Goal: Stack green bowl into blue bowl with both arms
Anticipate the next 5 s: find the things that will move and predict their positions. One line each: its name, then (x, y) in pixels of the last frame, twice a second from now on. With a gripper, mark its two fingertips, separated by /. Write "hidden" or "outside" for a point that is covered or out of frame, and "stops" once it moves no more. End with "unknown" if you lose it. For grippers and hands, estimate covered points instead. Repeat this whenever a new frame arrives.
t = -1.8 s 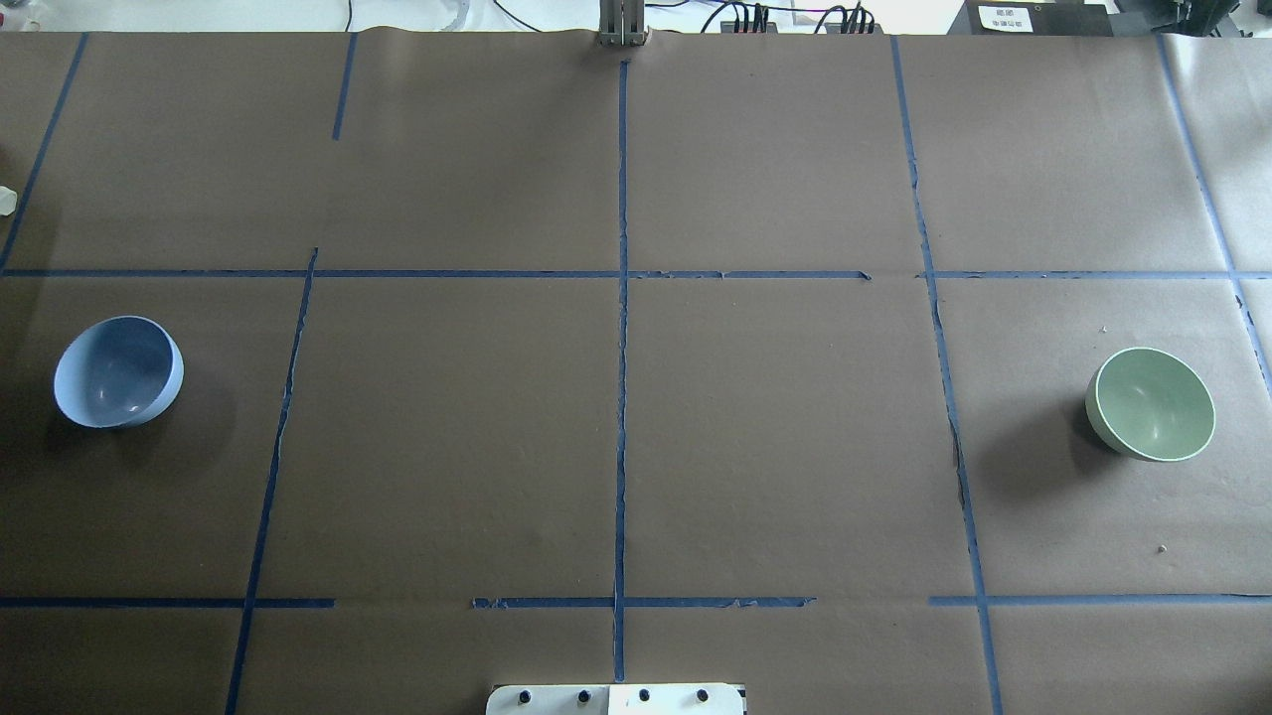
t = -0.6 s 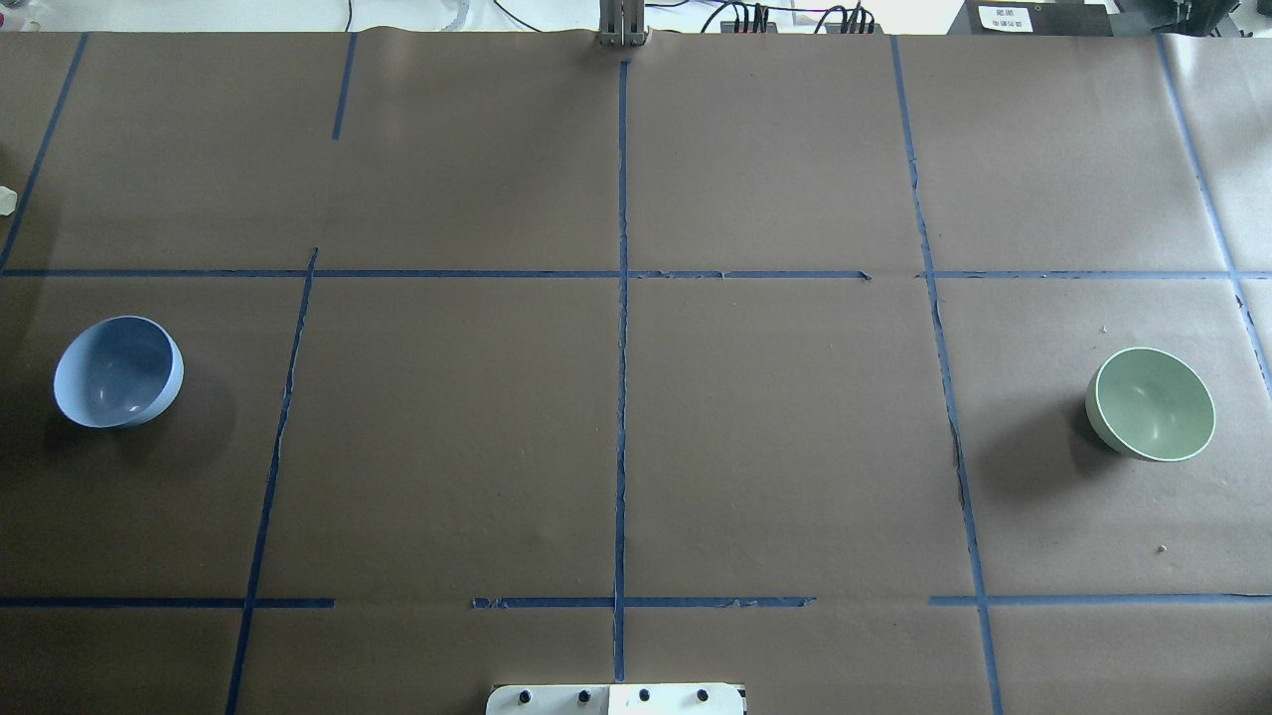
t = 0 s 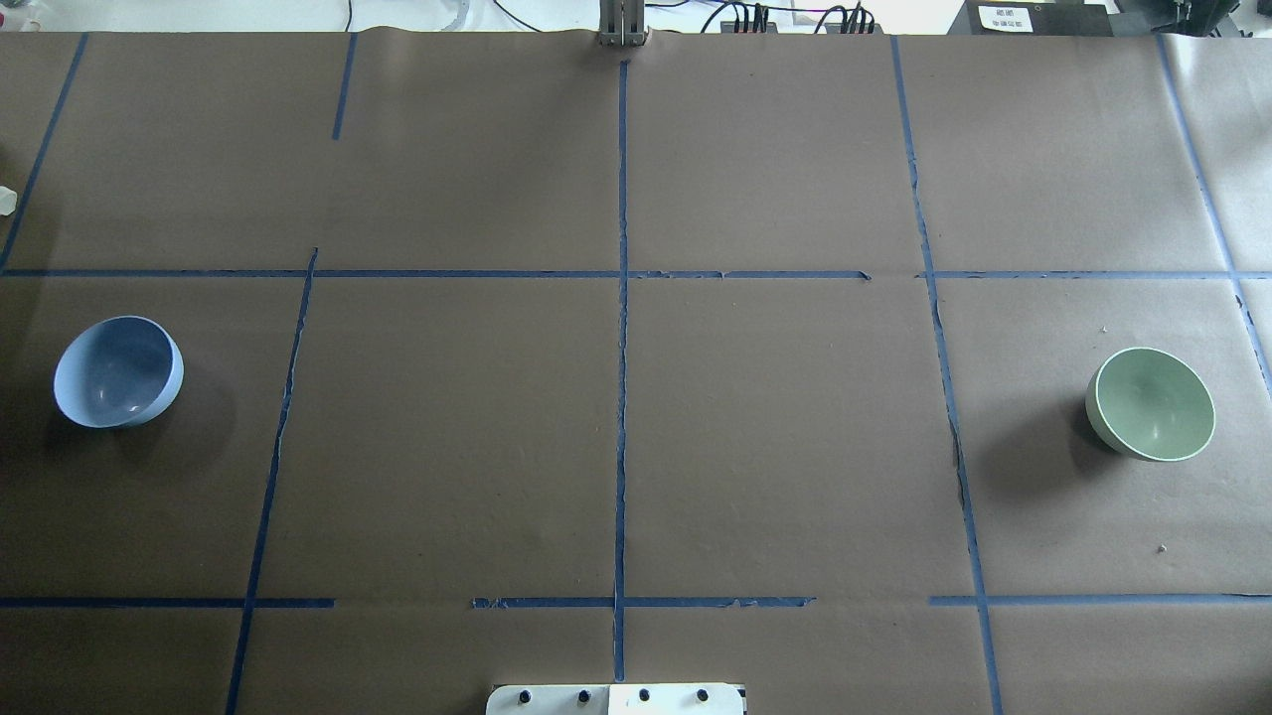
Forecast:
blue bowl: (117, 371) (128, 371) (138, 371) (162, 370) (306, 327) (586, 349) (618, 364) (622, 378) (626, 391) stops
robot's left gripper: outside outside/(2, 358) (19, 373)/(85, 374) (117, 384)/(145, 381) (316, 337)/(319, 336) (541, 364)/(544, 362) (593, 410)/(597, 409) (573, 417)/(577, 416) (561, 411)/(600, 397) (521, 373)/(591, 340) (498, 368)/(567, 334)
robot's right gripper: outside outside outside outside outside outside outside outside outside (1229, 328)/outside (1177, 363)/(1235, 366)

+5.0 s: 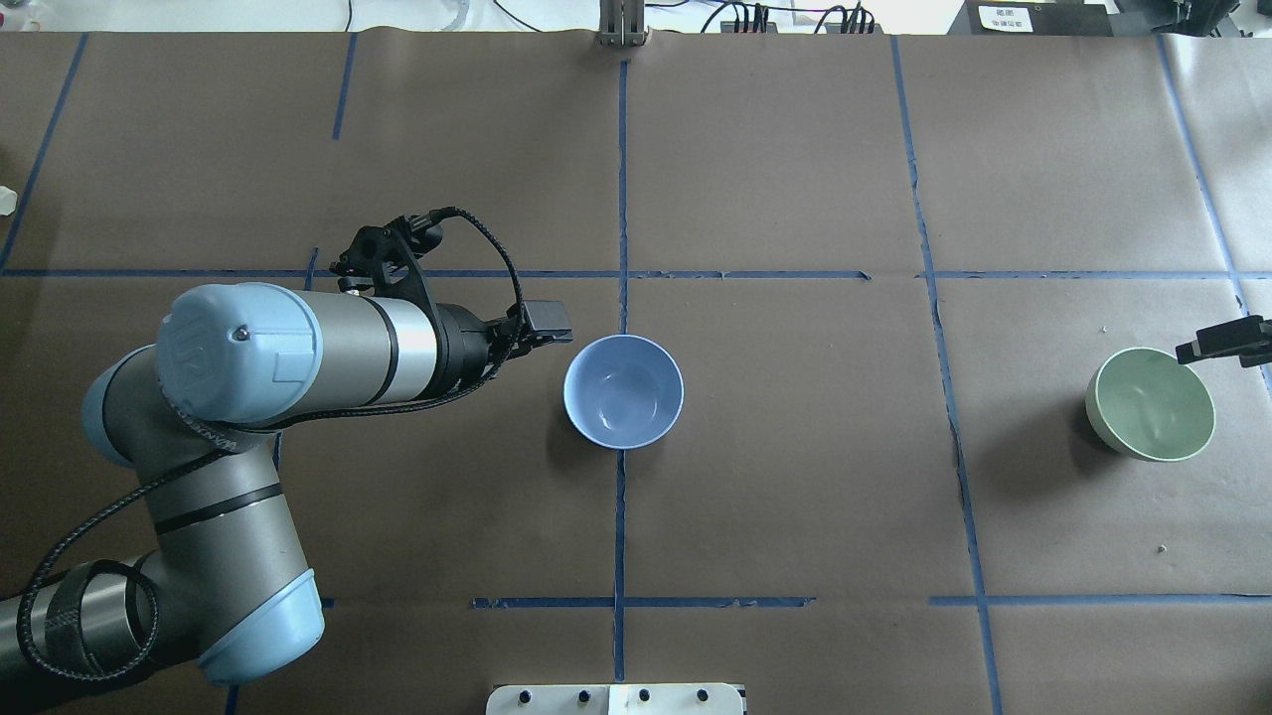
green bowl: (1151, 405) (1151, 405) (1079, 367) (980, 331) (802, 340) (624, 349) (609, 353) (619, 382) stops
robot's left gripper: (498, 368)/(567, 334) (496, 366)/(565, 332) (473, 347)/(542, 312) (309, 314)/(379, 281) (258, 312)/(329, 282) (261, 312)/(332, 282) (264, 311)/(335, 281) (263, 310)/(334, 280) (262, 312)/(333, 282) (185, 321)/(261, 314) outside/(70, 299)
robot's right gripper: (1179, 360)/(1237, 363) (1152, 393)/(1203, 396) (1137, 390)/(1144, 390) (984, 337)/(988, 338) (715, 339)/(718, 341) (651, 376)/(655, 378) (656, 381)/(661, 383) (646, 377)/(682, 396) (667, 364)/(736, 401) (875, 304)/(951, 334) (1171, 277)/(1251, 277)

